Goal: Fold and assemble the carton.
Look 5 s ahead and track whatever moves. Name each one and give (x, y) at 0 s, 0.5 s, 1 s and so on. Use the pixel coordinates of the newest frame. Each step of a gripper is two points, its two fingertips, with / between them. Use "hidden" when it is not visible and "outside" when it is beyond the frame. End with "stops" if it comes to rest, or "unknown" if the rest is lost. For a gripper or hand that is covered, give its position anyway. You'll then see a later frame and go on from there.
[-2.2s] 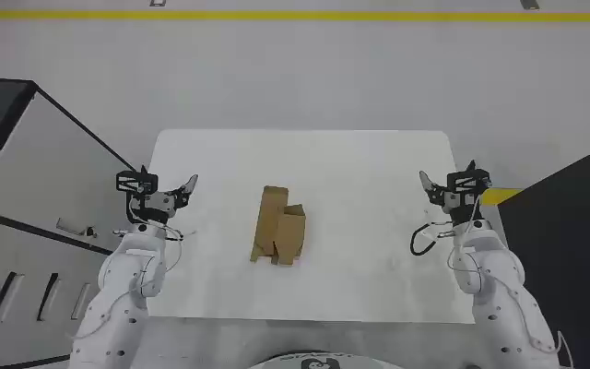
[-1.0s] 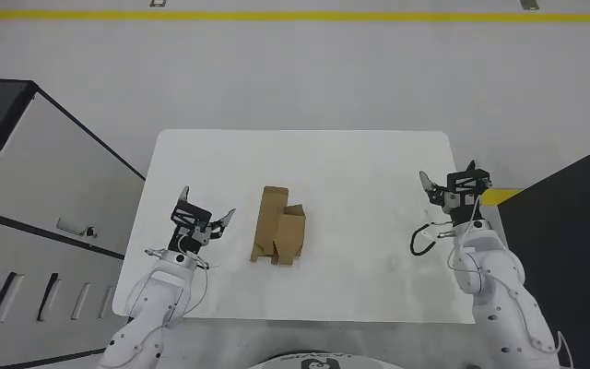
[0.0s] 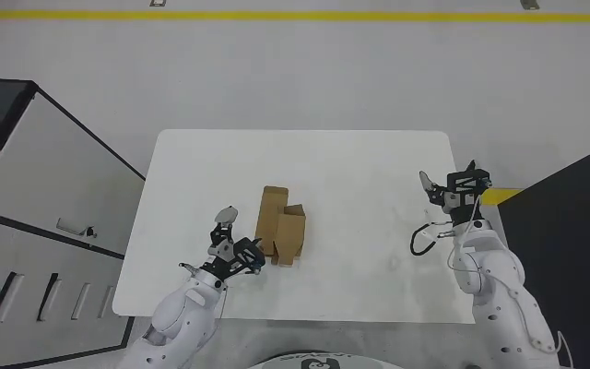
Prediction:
brown cardboard carton: (278, 228) (278, 228) (278, 228) (278, 228) (279, 228) (279, 226) (280, 225) (281, 223) (285, 222) (292, 223) (298, 224)
robot's left gripper: (227, 205)/(261, 240) (240, 214)/(267, 251) (245, 220)/(269, 258) (250, 223)/(273, 262) (252, 222)/(274, 255) (256, 225)/(274, 254) (262, 228)/(276, 248) (266, 228)/(277, 245) (267, 228)/(267, 228) (277, 225)/(277, 225) (283, 223)/(283, 223)

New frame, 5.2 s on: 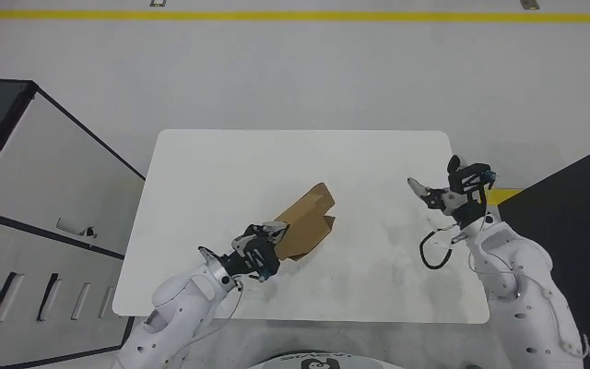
brown cardboard carton: (301, 224) (306, 221) (316, 231) (324, 225) (328, 225) (331, 225) (332, 225) (331, 221) (335, 231) (339, 237) (343, 239)
robot's left gripper: (285, 222)/(285, 222) (293, 220)/(293, 221) (297, 225)/(297, 226) (301, 218)/(301, 219) (305, 216)/(306, 217) (309, 217)/(309, 218) (308, 217)/(309, 217) (304, 209)/(304, 210) (312, 220)/(312, 221) (316, 225)/(316, 225) (320, 226)/(320, 226)
robot's right gripper: (405, 183)/(457, 160) (396, 199)/(434, 169) (397, 204)/(409, 182) (397, 203)/(380, 205) (397, 194)/(372, 212) (390, 184)/(362, 212) (381, 186)/(356, 214) (377, 199)/(355, 226) (372, 212)/(353, 228) (362, 228)/(354, 232) (355, 235)/(351, 236)

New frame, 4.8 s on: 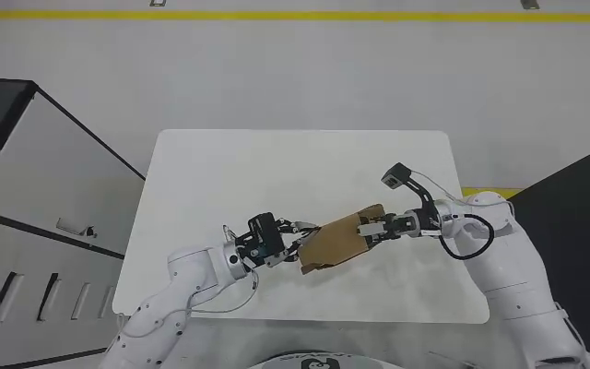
brown cardboard carton: (342, 239) (344, 239) (345, 238) (346, 227) (348, 219) (348, 222) (350, 227) (349, 232) (346, 238) (345, 241) (350, 226)
robot's left gripper: (319, 226)/(319, 227) (321, 226)/(321, 226) (314, 206)/(325, 231) (300, 201)/(301, 201) (290, 190)/(303, 210) (313, 212)/(313, 213) (314, 208)/(315, 209) (315, 210)/(316, 210) (315, 211)/(315, 212) (322, 219)/(322, 219) (300, 196)/(301, 197)
robot's right gripper: (358, 233)/(351, 235) (352, 237)/(349, 237) (350, 235)/(350, 235) (358, 224)/(357, 224) (360, 215)/(360, 215) (355, 219)/(355, 219) (356, 230)/(355, 230) (354, 238)/(354, 238) (353, 240)/(353, 241) (351, 247)/(351, 248) (359, 225)/(359, 225)

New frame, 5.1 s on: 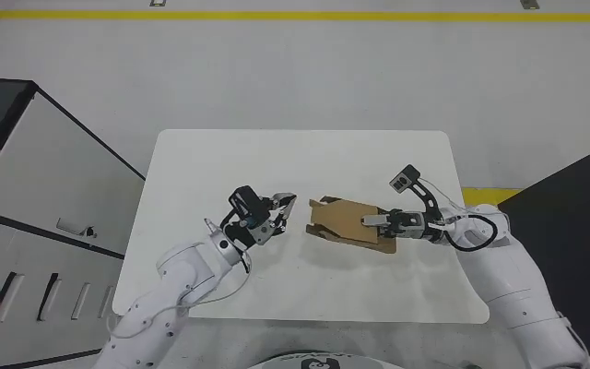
brown cardboard carton: (351, 223) (349, 218) (349, 213) (351, 211) (350, 212) (350, 218) (350, 211) stops
robot's left gripper: (297, 195)/(297, 195) (305, 206)/(305, 207) (312, 210)/(312, 210) (319, 215)/(319, 215) (312, 208)/(312, 209) (320, 216)/(320, 216) (326, 223)/(326, 224) (337, 229)/(338, 230) (336, 228)/(337, 229) (343, 235)/(344, 235) (343, 232)/(343, 232)
robot's right gripper: (360, 224)/(359, 224) (359, 216)/(358, 216) (354, 215)/(354, 215) (357, 207)/(357, 207) (359, 210)/(359, 210) (355, 212)/(355, 213) (356, 207)/(356, 207) (354, 208)/(353, 208) (356, 204)/(356, 204) stops

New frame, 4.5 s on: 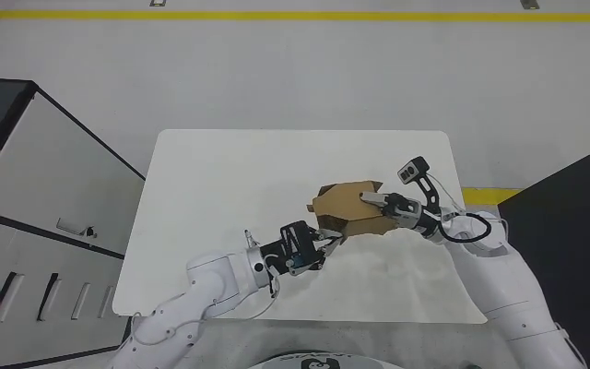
brown cardboard carton: (352, 209) (350, 212) (351, 214) (353, 217) (347, 222) (350, 221) (359, 215) (360, 207) (357, 207) stops
robot's left gripper: (343, 235)/(344, 235) (343, 232)/(343, 232) (334, 223)/(334, 224) (328, 219)/(328, 219) (333, 220)/(333, 220) (337, 216)/(338, 217) (304, 200)/(305, 201) (313, 212)/(313, 212) (328, 216)/(328, 216) (336, 219)/(336, 220) (338, 222)/(339, 223)
robot's right gripper: (358, 199)/(357, 199) (355, 202)/(355, 203) (361, 203)/(361, 203) (357, 210)/(357, 210) (347, 217)/(347, 217) (349, 216)/(349, 216) (367, 208)/(367, 208) (373, 196)/(372, 197) (360, 198)/(360, 199) (357, 201)/(357, 202) (358, 203)/(357, 203)

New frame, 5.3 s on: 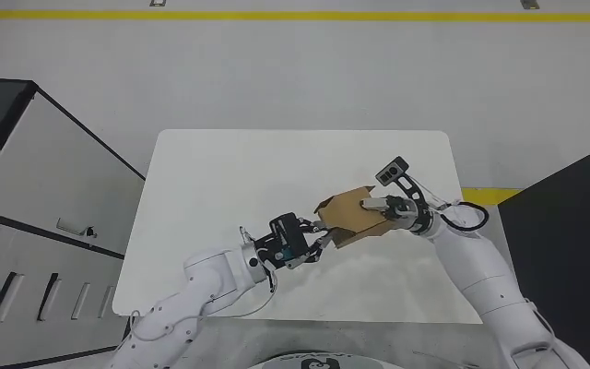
robot's left gripper: (339, 225)/(340, 226) (332, 221)/(333, 222) (338, 227)/(338, 227) (341, 229)/(341, 230) (342, 230)/(343, 230) (342, 229)/(343, 230) (336, 222)/(336, 223) (324, 209)/(324, 209) (321, 204)/(321, 205) (330, 211)/(331, 212) (331, 210)/(331, 211)
robot's right gripper: (357, 208)/(357, 208) (366, 199)/(366, 199) (362, 201)/(362, 201) (358, 213)/(357, 213) (354, 208)/(354, 209) (353, 209)/(352, 209) (356, 208)/(355, 208) (359, 202)/(358, 202) (353, 210)/(352, 210) (347, 209)/(346, 210) (347, 209)/(346, 209)

